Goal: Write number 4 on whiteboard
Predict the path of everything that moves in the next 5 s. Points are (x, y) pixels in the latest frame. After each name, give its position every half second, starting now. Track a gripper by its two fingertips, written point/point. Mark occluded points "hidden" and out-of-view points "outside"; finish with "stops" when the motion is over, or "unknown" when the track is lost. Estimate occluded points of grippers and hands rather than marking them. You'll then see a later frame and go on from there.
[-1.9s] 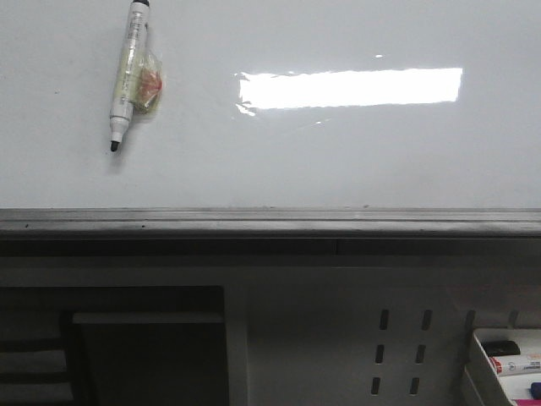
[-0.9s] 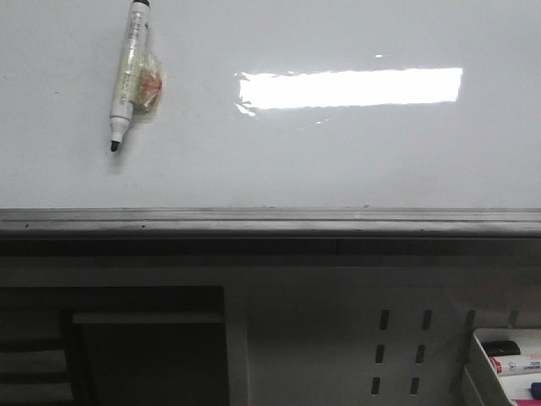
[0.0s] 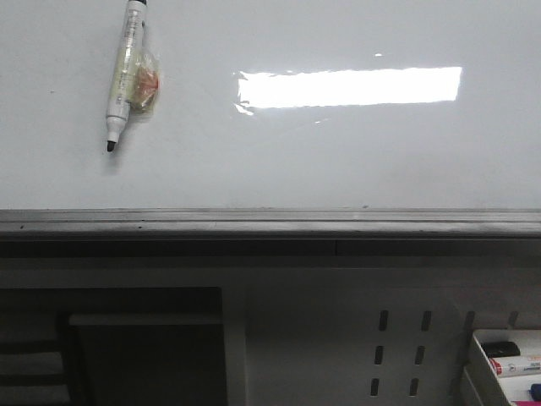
white marker with taped red magnet: (128, 74) (132, 74) (132, 74) (134, 74) (135, 74) (220, 72) (323, 87) (299, 78) (318, 96) (341, 106) (343, 106)
left gripper: outside outside (52, 39)/(34, 30) (100, 67)/(87, 57) (147, 95)/(140, 85) (215, 116)/(205, 101) (311, 148)/(299, 129) (297, 138)/(282, 120) (315, 154)/(299, 137) (335, 158)/(319, 141) (334, 156)/(317, 138)
right gripper: outside outside outside outside outside (524, 13)/(512, 51) (407, 0)/(427, 47) outside (380, 4)/(402, 30) (348, 32)/(382, 67) (332, 63)/(366, 91)

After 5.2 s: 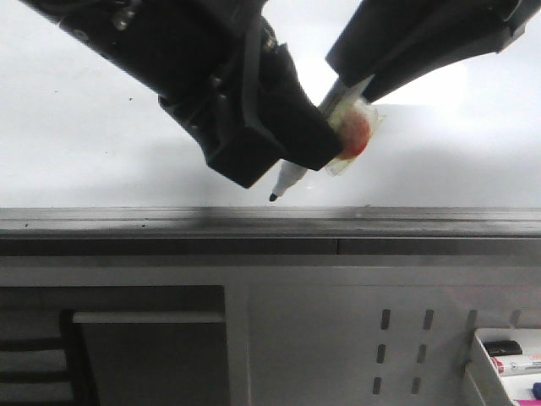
white marker with taped red magnet: (342, 107) (340, 64) (338, 21) (308, 4) (279, 46) (293, 50) (308, 55) (322, 80) (319, 39) (315, 27) (314, 32)
left gripper: (331, 159)/(314, 140) outside outside outside outside outside outside outside outside outside (311, 58)/(284, 49)
right gripper: (336, 71)/(363, 91) (348, 36)/(371, 48) (359, 0)/(378, 4) outside (286, 24)/(307, 35) (301, 25)/(323, 36) (317, 27)/(339, 37) (335, 52)/(355, 62) (349, 15)/(369, 18) (355, 0)/(374, 2) (355, 0)/(374, 5)

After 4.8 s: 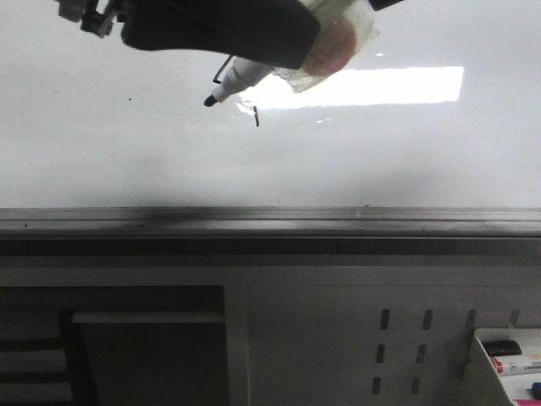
white marker with taped red magnet: (314, 30) (314, 35) (291, 30) (52, 0) (112, 44) (127, 47) (123, 57) (107, 59) stops
left gripper: (310, 47)/(283, 41) (311, 73)/(286, 61) (292, 66)/(269, 52) (71, 25)/(51, 19) (127, 66)/(103, 61) (135, 73)/(110, 69) (150, 76)/(106, 74) outside outside outside outside
right gripper: (355, 0)/(374, 4) (355, 0)/(375, 6) (355, 0)/(385, 3) outside outside outside outside outside outside outside outside

